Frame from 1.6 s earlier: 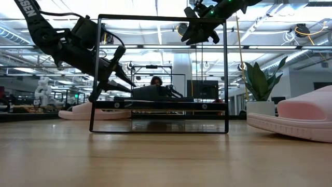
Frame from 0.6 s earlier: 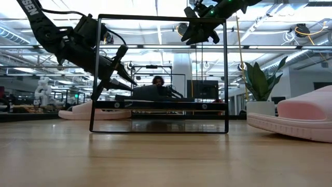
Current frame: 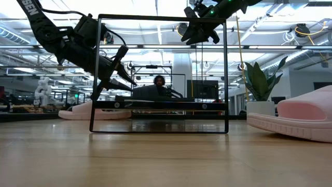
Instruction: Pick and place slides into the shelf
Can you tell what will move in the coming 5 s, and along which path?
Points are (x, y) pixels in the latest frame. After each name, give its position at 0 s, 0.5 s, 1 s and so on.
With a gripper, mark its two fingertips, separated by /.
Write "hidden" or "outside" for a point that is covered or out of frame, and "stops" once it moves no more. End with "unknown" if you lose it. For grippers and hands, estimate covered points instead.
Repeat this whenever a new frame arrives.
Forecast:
robot's left gripper: (134, 90)/(137, 86) (136, 89)/(139, 84) (137, 93)/(140, 89) (140, 93)/(143, 88) (137, 93)/(140, 88) (133, 92)/(136, 88) (97, 84)/(101, 81) (75, 91)/(80, 89) (71, 95)/(76, 93) (78, 99)/(83, 96) (76, 96)/(81, 94)
robot's right gripper: (183, 40)/(187, 43) (182, 40)/(187, 43) (182, 40)/(187, 43) (184, 49)/(188, 52) (181, 44)/(185, 48) (181, 44)/(185, 48) (180, 43)/(184, 46) (180, 41)/(184, 45) stops

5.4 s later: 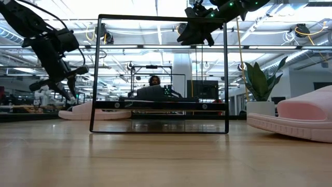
pink slide sandal: (93, 113) (93, 113) (93, 113) (93, 113) (93, 113) (94, 113) (95, 113) (96, 113) (97, 111) (95, 103) (91, 88)
robot's left gripper: (72, 100)/(76, 98) (74, 98)/(79, 96) (75, 97)/(86, 92) (73, 98)/(86, 92) (71, 103)/(85, 97) (73, 108)/(86, 103) (77, 110)/(89, 104) (81, 108)/(91, 103) (85, 106)/(85, 105) (86, 98)/(87, 97) (83, 72)/(83, 72)
robot's right gripper: (178, 40)/(182, 43) (177, 37)/(181, 40) stops

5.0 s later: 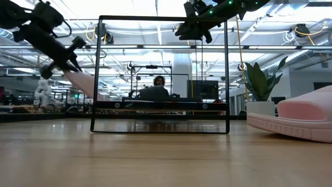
pink slide sandal: (91, 88) (93, 74) (109, 34) (136, 21) (145, 14) (144, 13) (156, 31) (164, 59) (160, 73) (155, 77) (162, 87)
robot's left gripper: (83, 72)/(83, 72) (84, 61)/(84, 61) (92, 14)/(92, 14) (123, 3)/(123, 3) outside outside outside (150, 32)/(150, 32) (145, 46)/(145, 46) (138, 55)/(138, 55) (143, 69)/(143, 69)
robot's right gripper: (176, 34)/(180, 38) (176, 34)/(180, 38) (181, 29)/(185, 32) (199, 11)/(203, 14) (208, 12)/(213, 14) (213, 9)/(218, 11) (214, 14)/(218, 16) stops

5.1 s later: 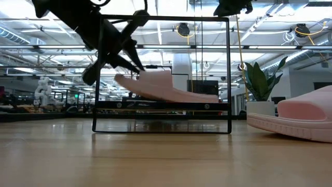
robot's left gripper: (144, 71)/(144, 71) (138, 77)/(138, 77) (138, 82)/(138, 82) (138, 82)/(138, 82) (137, 84)/(139, 82) (136, 86)/(140, 82) (135, 86)/(140, 82) (133, 86)/(138, 82) (118, 72)/(122, 69) (93, 65)/(98, 63) (87, 65)/(91, 63)
robot's right gripper: (214, 14)/(218, 15) (214, 14)/(218, 16) (214, 14)/(218, 16) (214, 14)/(218, 15) (214, 14)/(218, 15) (214, 14)/(218, 15) (214, 14)/(218, 15) (214, 14)/(218, 15) (212, 22)/(216, 24) (255, 31)/(257, 39) (299, 23)/(309, 32)

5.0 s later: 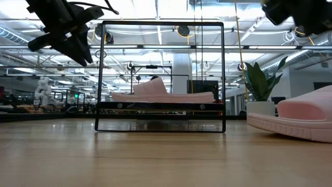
pink slide sandal: (314, 116) (314, 116) (314, 116) (314, 116) (313, 116) (302, 88) (273, 65) (219, 50) (174, 42) (169, 45) (173, 49)
robot's right gripper: (299, 23)/(309, 32) (327, 60)/outside outside outside (330, 91)/outside (294, 65)/(294, 65) (265, 49)/(265, 49) (210, 36)/(210, 36) (170, 17)/(170, 17) (168, 18)/(168, 18) (173, 29)/(173, 29)

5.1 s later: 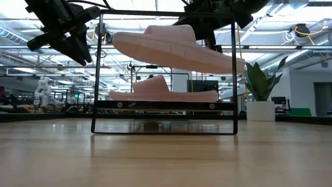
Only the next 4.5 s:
pink slide sandal: (174, 50) (173, 52) (172, 53) (168, 65) (170, 71) (169, 71) (165, 70) (164, 78) (164, 84) (164, 82)
robot's left gripper: (86, 65)/(90, 63) (87, 64)/(92, 62) (89, 62)/(93, 60) (89, 62)/(93, 60) (89, 61)/(94, 60) (90, 61)/(95, 59) (99, 60)/(103, 58) (106, 57)/(110, 55) stops
robot's right gripper: (173, 28)/(173, 28) (173, 29)/(173, 29) (171, 30)/(171, 30) (167, 39)/(167, 39) (166, 48)/(166, 48) (160, 43)/(160, 43) (160, 48)/(160, 48) (159, 55)/(159, 55) (156, 64)/(156, 64) (156, 60)/(156, 60)

